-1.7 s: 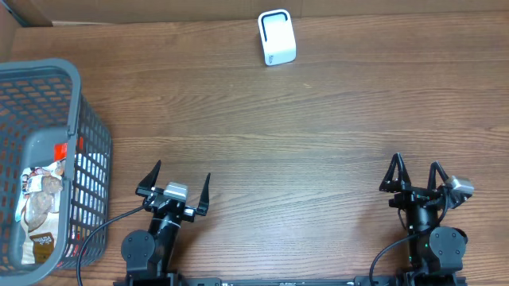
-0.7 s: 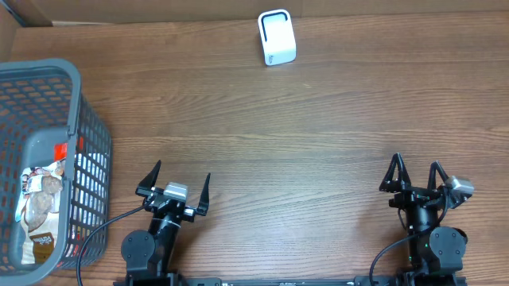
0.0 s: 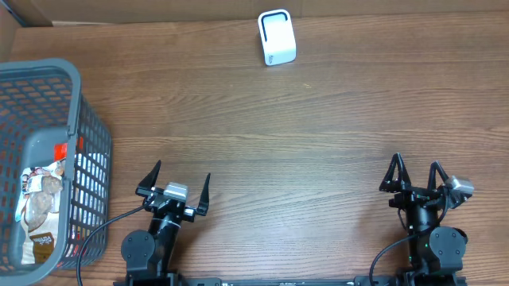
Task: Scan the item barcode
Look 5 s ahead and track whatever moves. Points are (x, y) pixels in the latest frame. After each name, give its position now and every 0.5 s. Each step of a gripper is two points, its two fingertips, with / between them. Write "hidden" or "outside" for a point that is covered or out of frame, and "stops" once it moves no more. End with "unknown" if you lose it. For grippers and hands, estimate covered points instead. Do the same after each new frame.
robot's right gripper: (396, 155)/(431, 163) (396, 155)/(431, 163) (396, 155)/(431, 163) (396, 155)/(431, 163) (396, 155)/(431, 163) (396, 155)/(431, 163) (396, 155)/(432, 163) (396, 155)/(432, 163) (397, 155)/(433, 162) (392, 156)/(431, 161) (400, 155)/(442, 157)

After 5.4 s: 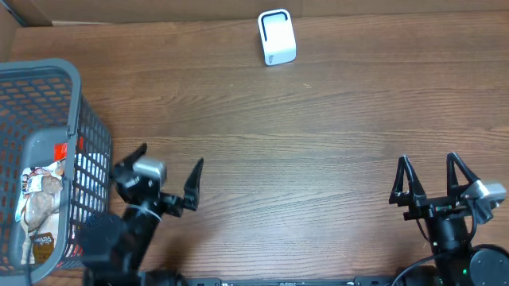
robot's left gripper: (147, 147)/(196, 159) (133, 101)/(185, 115) (139, 109)/(187, 114) (22, 152)/(68, 117) outside/(16, 150) (34, 202)/(56, 168) (50, 203)/(72, 178) (35, 208)/(60, 185) (35, 216)/(58, 197) (22, 220)/(48, 202) (30, 216)/(30, 215)
robot's right gripper: (402, 157)/(446, 153) (395, 126)/(440, 126) (383, 104)/(427, 110) (374, 104)/(416, 112) (366, 105)/(405, 114) (363, 107)/(401, 117) stops

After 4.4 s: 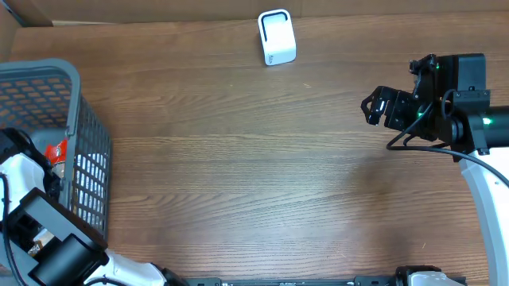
beige and brown snack pouch: (42, 212) hidden hidden hidden (61, 102) (191, 108) (246, 128) (243, 132) stops
orange spaghetti packet: (68, 199) (61, 200) (54, 202) (50, 207) stops
white tube with gold cap: (90, 189) (82, 191) (75, 194) stops
robot's left gripper: (26, 220)/(51, 201) (26, 216)/(33, 211) (36, 196)/(37, 196) (3, 117)/(3, 117) (43, 72)/(43, 72) (213, 81)/(213, 81) (250, 107)/(274, 116) (163, 58)/(205, 53) outside/(17, 117) outside/(2, 169) (20, 216)/(39, 187)

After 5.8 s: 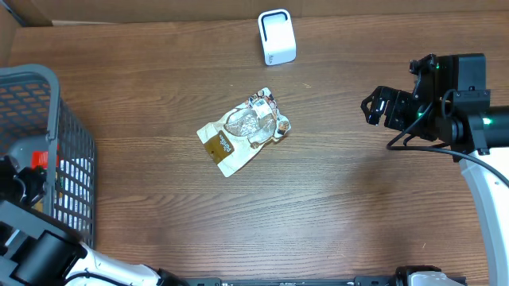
orange spaghetti packet: (50, 207) (50, 207) (50, 207) (31, 189) (12, 153) (50, 81) (201, 83) (253, 130) (287, 160) stops
white tube with gold cap: (75, 194) (75, 194) (75, 194) (76, 188) (78, 183) stops
robot's left gripper: (29, 210)/(53, 187) (28, 207)/(60, 182) (43, 201)/(62, 188) (50, 196)/(52, 194) outside (33, 46)/(36, 45) (222, 63)/(225, 64) (294, 144)/(296, 145) (288, 140)/(315, 146) (199, 57)/(244, 57) outside/(33, 82)

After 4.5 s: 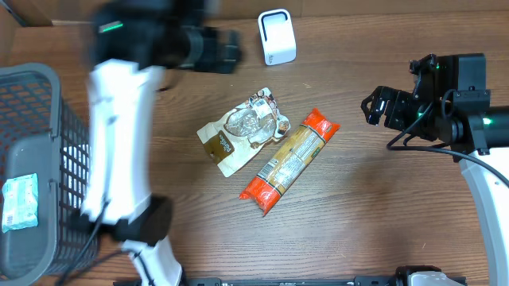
white tube with gold cap: (78, 183) (78, 183) (78, 183) (78, 183) (77, 183) (76, 183) (34, 163) (57, 98) (146, 107) (190, 159) (192, 164)
robot's left gripper: (199, 57)/(244, 57) outside/(33, 82) outside/(15, 143) (35, 190)/(58, 159) (61, 202)/(80, 176) (79, 180)/(79, 179) (48, 173)/(48, 173) (25, 86)/(25, 86) (148, 103)/(148, 103) (184, 153)/(189, 152) (171, 161)/(203, 146)

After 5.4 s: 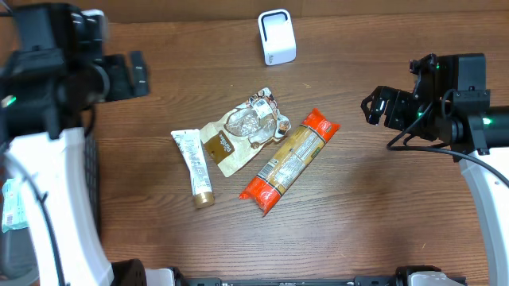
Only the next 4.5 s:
robot's left gripper: (90, 82)/(142, 71) outside/(13, 143) (1, 186)/(37, 156) outside/(20, 165) (3, 202)/(37, 174) (8, 201)/(42, 177) (4, 198)/(40, 178) (21, 188)/(22, 188) (17, 160)/(18, 159) outside

